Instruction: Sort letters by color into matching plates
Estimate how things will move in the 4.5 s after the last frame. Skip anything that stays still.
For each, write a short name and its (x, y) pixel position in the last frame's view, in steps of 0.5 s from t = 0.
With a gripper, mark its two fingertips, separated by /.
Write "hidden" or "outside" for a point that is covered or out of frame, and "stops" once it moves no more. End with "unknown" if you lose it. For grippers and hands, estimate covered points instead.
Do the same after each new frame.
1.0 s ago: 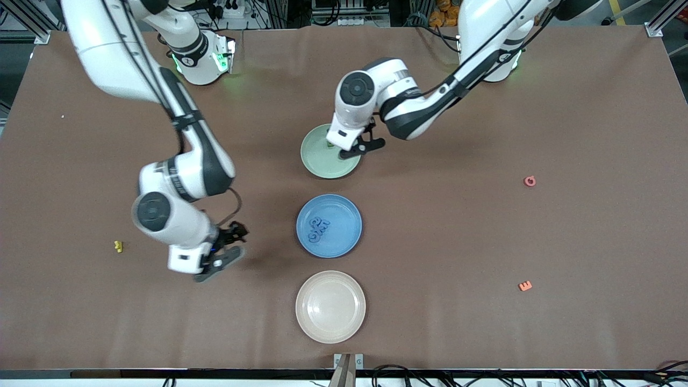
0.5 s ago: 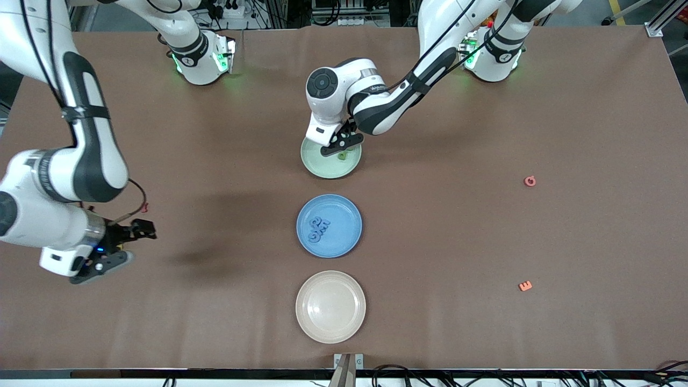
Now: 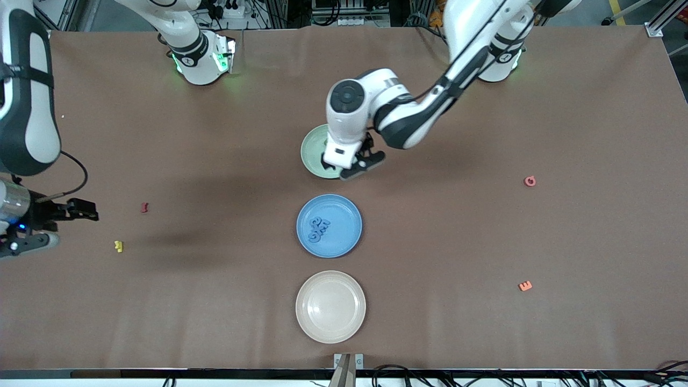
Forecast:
robot's left gripper: (335, 169)/(361, 155) (392, 208)/(420, 192) (424, 211)/(455, 200) (467, 185)/(502, 183) (516, 154)/(553, 155) (541, 143)/(583, 145) (552, 142)/(597, 144) (546, 147)/(590, 149) (562, 144)/(609, 146) (558, 142)/(606, 145)
robot's right gripper: (58, 227)/(96, 217) (21, 192)/(66, 191) (9, 156)/(58, 162) (18, 176)/(65, 183) (7, 178)/(54, 185) (8, 178)/(55, 185) (7, 165)/(54, 172) (13, 158)/(59, 164) (15, 158)/(61, 165) (19, 161)/(64, 168)

